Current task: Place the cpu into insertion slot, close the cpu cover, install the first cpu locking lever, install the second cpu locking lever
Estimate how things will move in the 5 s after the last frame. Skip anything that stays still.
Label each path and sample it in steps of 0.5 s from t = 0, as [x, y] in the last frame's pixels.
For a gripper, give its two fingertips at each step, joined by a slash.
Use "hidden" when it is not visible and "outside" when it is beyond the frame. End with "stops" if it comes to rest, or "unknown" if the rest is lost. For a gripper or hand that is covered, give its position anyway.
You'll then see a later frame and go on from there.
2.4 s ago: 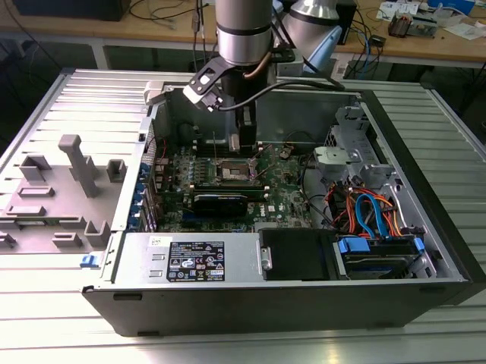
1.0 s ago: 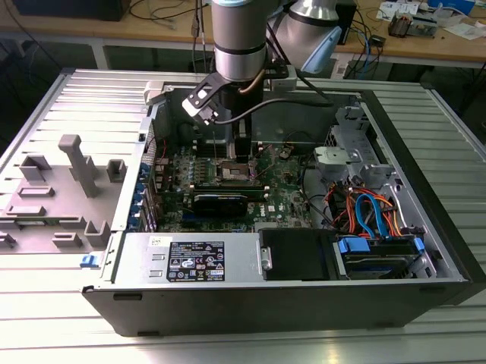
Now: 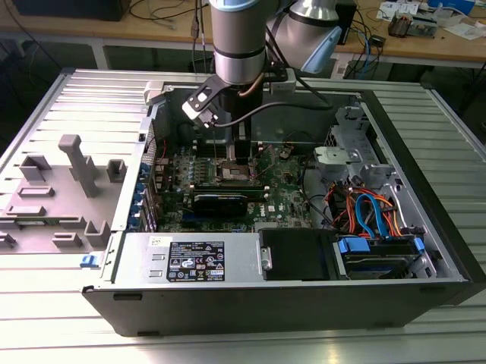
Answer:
silver CPU chip: [238, 153] [238, 154] [238, 154] [238, 154] [239, 154] [239, 155] [239, 156] [239, 158] [238, 160] stops
gripper: [242, 163]/[241, 148] [242, 164]/[241, 148] [242, 164]/[241, 149] [241, 164]/[241, 149] [242, 164]/[241, 149] [243, 165]/[242, 149] [243, 166]/[242, 150] [243, 168]/[242, 152] [242, 170]/[241, 155] [239, 171]/[238, 156] [238, 174]/[237, 159]

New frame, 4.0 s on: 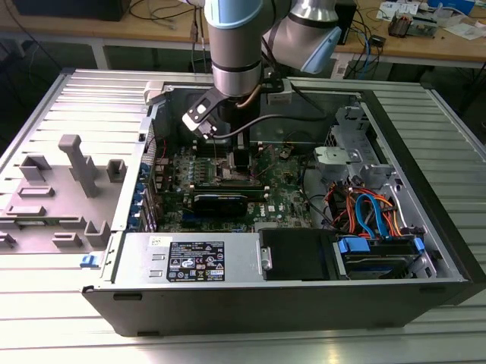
gripper: [242, 170]/[241, 155] [239, 171]/[238, 156] [238, 174]/[237, 159] [238, 176]/[237, 160] stops

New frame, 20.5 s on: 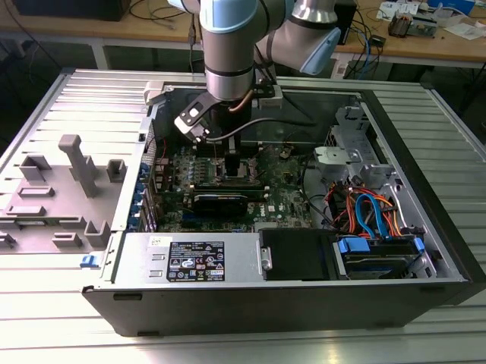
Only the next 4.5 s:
gripper: [232, 176]/[230, 159] [233, 171]/[233, 164] [234, 167]/[234, 167] [234, 167]/[234, 167] [234, 167]/[234, 167] [234, 167]/[234, 166] [235, 165]/[234, 165] [235, 163]/[235, 163] [235, 160]/[235, 160] [235, 159]/[235, 158]

